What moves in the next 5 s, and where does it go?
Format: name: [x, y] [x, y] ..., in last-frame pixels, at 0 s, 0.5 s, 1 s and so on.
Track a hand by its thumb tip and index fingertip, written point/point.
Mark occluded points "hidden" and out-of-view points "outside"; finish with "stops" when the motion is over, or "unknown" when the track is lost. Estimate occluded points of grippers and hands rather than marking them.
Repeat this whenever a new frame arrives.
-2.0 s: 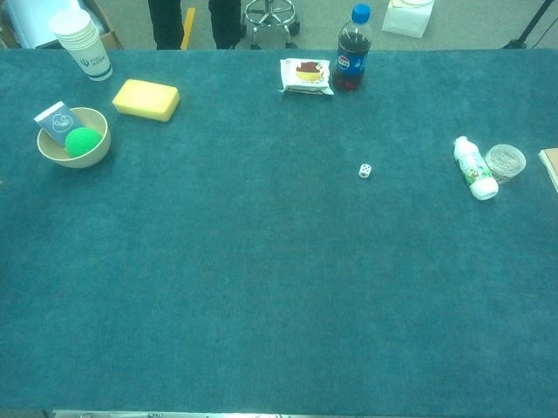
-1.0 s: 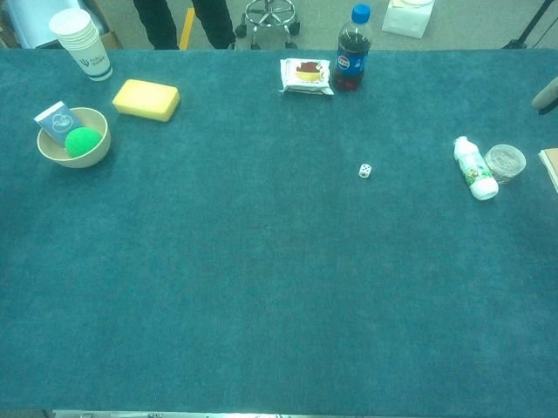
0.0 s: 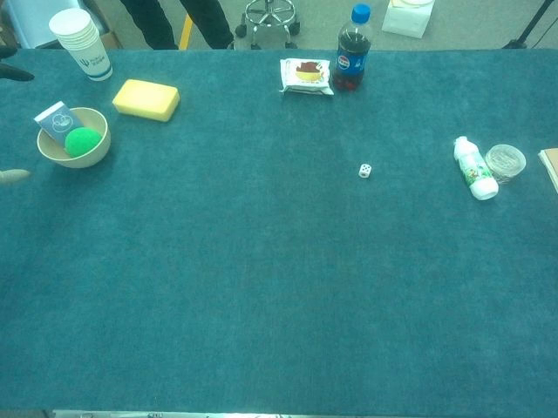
left robot hand: [29, 173]/[32, 77] [12, 178]/[12, 81] [6, 181]/[3, 83] [2, 183]/[0, 85] outside outside outside outside outside outside outside
right robot hand: outside [556, 134]/[546, 109] [549, 135]/[517, 112] [503, 133]/[465, 114] [464, 133]/[435, 121] [426, 147]/[400, 137] [405, 157]/[375, 140] [387, 167]/[356, 150] [380, 177]/[349, 162] [382, 182]/[352, 168] [387, 184]/[357, 170]

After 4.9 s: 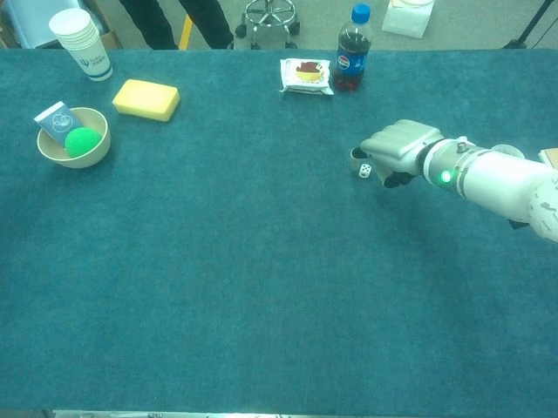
small white die: [365, 171] [368, 172] [374, 173] [381, 175] [382, 174] [381, 174] [382, 174] [383, 172] [383, 168] stops
right robot hand: [385, 184]/[356, 170] [392, 185]/[362, 170] [400, 184]/[371, 171] [409, 184]/[381, 173] [411, 185]/[382, 174] [412, 188]/[383, 176] [409, 190]/[382, 180] [409, 187]/[382, 176] [410, 181]/[384, 170] [411, 174]/[384, 164] [465, 140]/[426, 113]

